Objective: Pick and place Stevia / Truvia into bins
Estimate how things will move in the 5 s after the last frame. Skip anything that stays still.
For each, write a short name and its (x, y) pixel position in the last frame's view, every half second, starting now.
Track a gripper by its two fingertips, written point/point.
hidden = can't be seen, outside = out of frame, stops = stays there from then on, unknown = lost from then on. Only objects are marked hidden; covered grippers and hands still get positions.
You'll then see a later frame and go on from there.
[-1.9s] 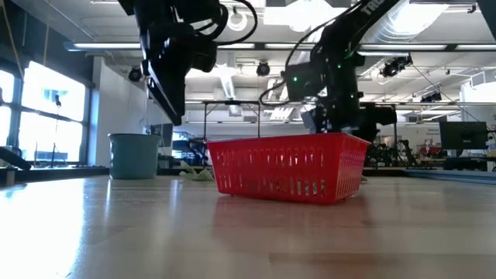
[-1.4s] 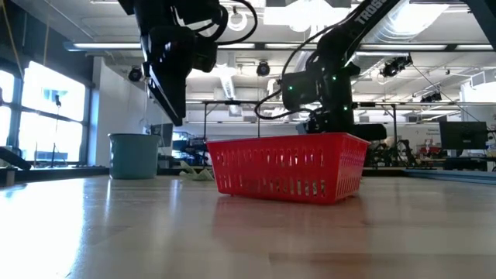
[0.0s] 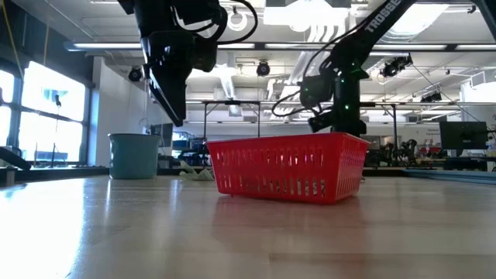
robot's left gripper: (179, 126)/(182, 118) (183, 125)/(186, 118) (183, 125)/(187, 118) (183, 125)/(186, 119) (172, 130)/(172, 125) (167, 134)/(164, 130) (161, 135)/(154, 132) (165, 135)/(159, 131) (169, 134)/(167, 130) (174, 133)/(171, 130) (201, 140)/(209, 133)
robot's right gripper: (346, 171)/(346, 170) (339, 170)/(353, 171) (340, 179)/(355, 178) (342, 182)/(350, 181) (324, 158)/(325, 158) (302, 104)/(303, 106) (299, 113)/(308, 126) (357, 155)/(369, 156) (343, 171)/(366, 173) (335, 161)/(358, 164) (376, 139)/(395, 138)

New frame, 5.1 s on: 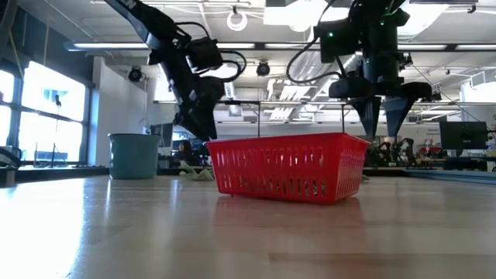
green sweetener packet: (204, 175) (203, 175) (201, 174) (206, 157) (245, 110) (271, 107) hidden hidden hidden hidden hidden
robot's left gripper: (209, 144)/(217, 140) (208, 167)/(219, 167) (204, 176)/(210, 177) (215, 156)/(217, 156) (244, 109)/(244, 107) (263, 132)/(265, 126) (231, 128)/(236, 122) (199, 137)/(200, 135) (183, 152)/(180, 150) (197, 152)/(195, 151) (247, 136)/(249, 136)
robot's right gripper: (372, 139)/(391, 138) (368, 139)/(387, 139) (368, 139)/(387, 139) (368, 139)/(387, 139) (369, 138)/(387, 139) (374, 139)/(386, 139) (375, 138)/(376, 139) (377, 137)/(376, 139) (374, 139)/(369, 139) stops

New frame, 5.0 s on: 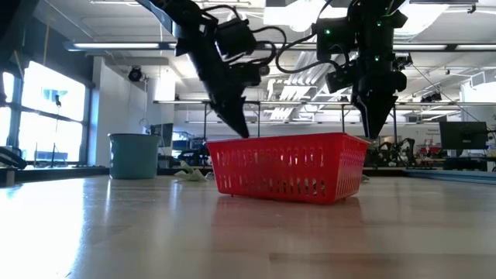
green sweetener packet: (195, 176) (195, 176) (195, 176) (195, 176) (195, 176) (195, 176) (195, 176) (195, 176) (195, 176) (195, 176) (229, 134)
robot's left gripper: (247, 136)/(249, 136) (266, 123)/(270, 122) (266, 123)/(270, 122) (280, 108)/(284, 107) (258, 119)/(263, 108) (183, 147)/(184, 147) (184, 172)/(185, 177) (201, 164)/(202, 169) (202, 171)/(201, 175) (198, 178)/(196, 180) (215, 153)/(215, 152)
robot's right gripper: (372, 139)/(368, 139) (378, 139)/(374, 138) (378, 139)/(374, 138) (378, 139)/(374, 138) (379, 139)/(375, 138) (377, 140)/(374, 139) (378, 140)/(378, 140) stops

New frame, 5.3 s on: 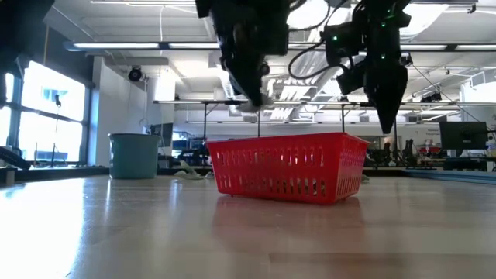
green sweetener packet: (255, 103) (273, 105) hidden hidden hidden hidden hidden hidden hidden hidden hidden
green sweetener packet: (361, 178) (361, 178) (361, 178) hidden hidden hidden (323, 121) hidden hidden hidden hidden
robot's left gripper: (258, 106)/(257, 105) (290, 135)/(292, 128) (249, 102)/(258, 91) (185, 73)/(194, 70) (178, 68)/(186, 66) (176, 95)/(183, 82) (191, 113)/(197, 101) (185, 138)/(190, 134) (188, 158)/(188, 159) (191, 168)/(190, 173) (195, 173)/(193, 177)
robot's right gripper: (387, 134)/(386, 135) (391, 126)/(386, 129) (362, 148)/(352, 147) (361, 178)/(349, 176) (364, 184)/(363, 184) (351, 128)/(351, 129) (311, 111)/(311, 117) (298, 106)/(303, 124) (323, 109)/(328, 122) (330, 114)/(336, 126) (329, 114)/(336, 126)

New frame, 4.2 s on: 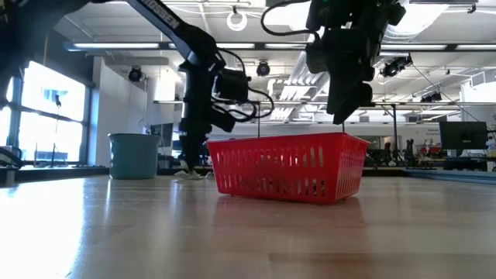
robot's left gripper: (192, 166)/(191, 169) (194, 169)/(192, 173) (190, 175)/(189, 178) (186, 169)/(186, 169) (275, 108)/(276, 105) (282, 133)/(288, 123) (254, 106)/(261, 100) (229, 78)/(237, 75) (226, 63)/(236, 57) (225, 61)/(235, 55) (208, 68)/(215, 65)
robot's right gripper: (328, 113)/(333, 125) (330, 114)/(336, 126) (329, 115)/(336, 126) (330, 116)/(336, 127) (379, 131)/(375, 133) (389, 132)/(382, 131) (338, 139)/(340, 139) (332, 163)/(342, 161) (335, 175)/(345, 174) (343, 176)/(344, 176) (341, 144)/(341, 144)

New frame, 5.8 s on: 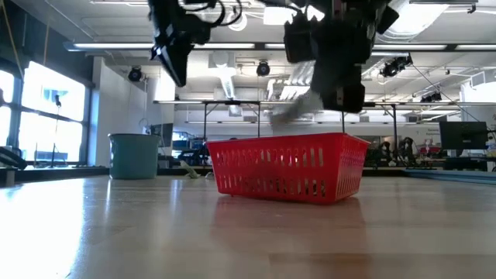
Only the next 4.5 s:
green sweetener packet: (189, 169) (189, 169) (189, 169) (189, 169) (190, 170) (191, 171) (192, 170) (207, 140) (236, 131) (267, 127)
robot's left gripper: (180, 87)/(184, 85) (187, 114)/(193, 111) (191, 147)/(202, 147) (179, 159)/(185, 160) (185, 161)/(190, 164) (180, 166)/(184, 168) (183, 167)/(184, 167) (191, 148)/(191, 148) (245, 83)/(245, 81) (246, 133)/(245, 131)
robot's right gripper: (314, 87)/(314, 90) (310, 97)/(327, 119) (319, 112)/(338, 128) (320, 113)/(337, 129) (319, 114)/(336, 129) (319, 114)/(336, 129) (318, 113)/(336, 129) (318, 100)/(335, 116) (384, 95)/(401, 102) (388, 89)/(412, 98)

